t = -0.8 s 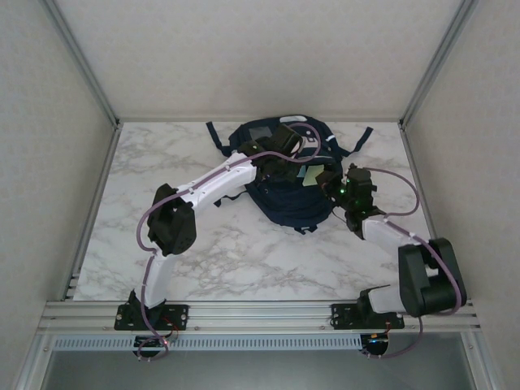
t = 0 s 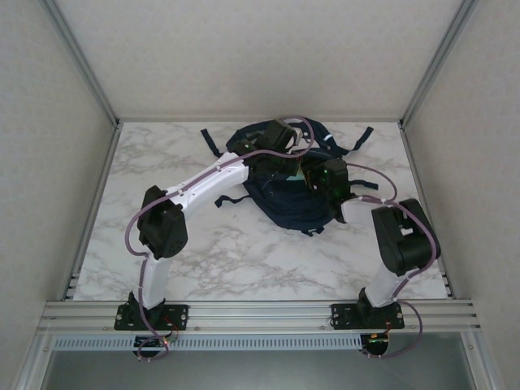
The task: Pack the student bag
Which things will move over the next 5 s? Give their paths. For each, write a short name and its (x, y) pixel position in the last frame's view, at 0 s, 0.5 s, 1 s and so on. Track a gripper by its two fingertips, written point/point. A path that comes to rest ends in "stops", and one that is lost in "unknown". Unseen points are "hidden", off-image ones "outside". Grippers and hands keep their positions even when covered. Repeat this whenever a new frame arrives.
left gripper: (293, 169)/(297, 164) (291, 167)/(292, 157) (286, 169)/(286, 156) (275, 177)/(275, 165) (264, 185)/(265, 174) (268, 184)/(269, 174) (271, 182)/(273, 172) (271, 182)/(273, 172) (271, 183)/(273, 173) (267, 185)/(269, 175) (256, 184)/(257, 174)
right gripper: (304, 177)/(302, 167) (314, 178)/(319, 168) (320, 180)/(329, 171) (321, 182)/(328, 179) (321, 184)/(328, 186) (296, 190)/(300, 184) (271, 195)/(275, 186) (266, 188)/(271, 182) (282, 196)/(290, 191) (306, 214)/(319, 211) (314, 205)/(323, 204)

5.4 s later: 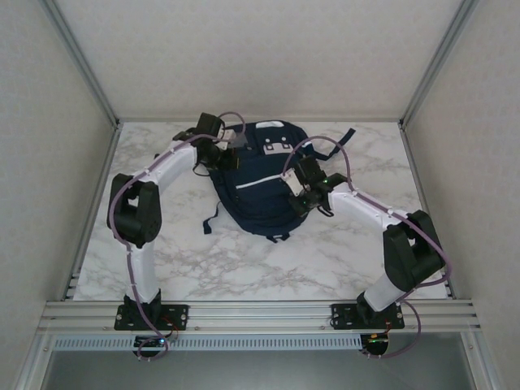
navy backpack: (262, 177) (259, 176) (258, 176) (257, 176) (257, 176) (256, 179) (258, 167) stops
left gripper: (235, 168)/(238, 160) (234, 177)/(236, 165) (232, 187)/(234, 176) (230, 197)/(233, 187) (228, 207)/(232, 198) (225, 205)/(228, 197) (217, 213)/(222, 203) (171, 197)/(195, 188) (132, 192)/(169, 188) (131, 197)/(168, 185) (131, 197)/(171, 186)
right gripper: (295, 209)/(301, 212) (286, 212)/(293, 216) (288, 211)/(295, 216) (292, 209)/(300, 216) (297, 208)/(305, 215) (305, 195)/(313, 200) (305, 166)/(314, 171) (318, 177)/(349, 174) (336, 193)/(378, 192) (339, 187)/(383, 191) (339, 188)/(382, 193)

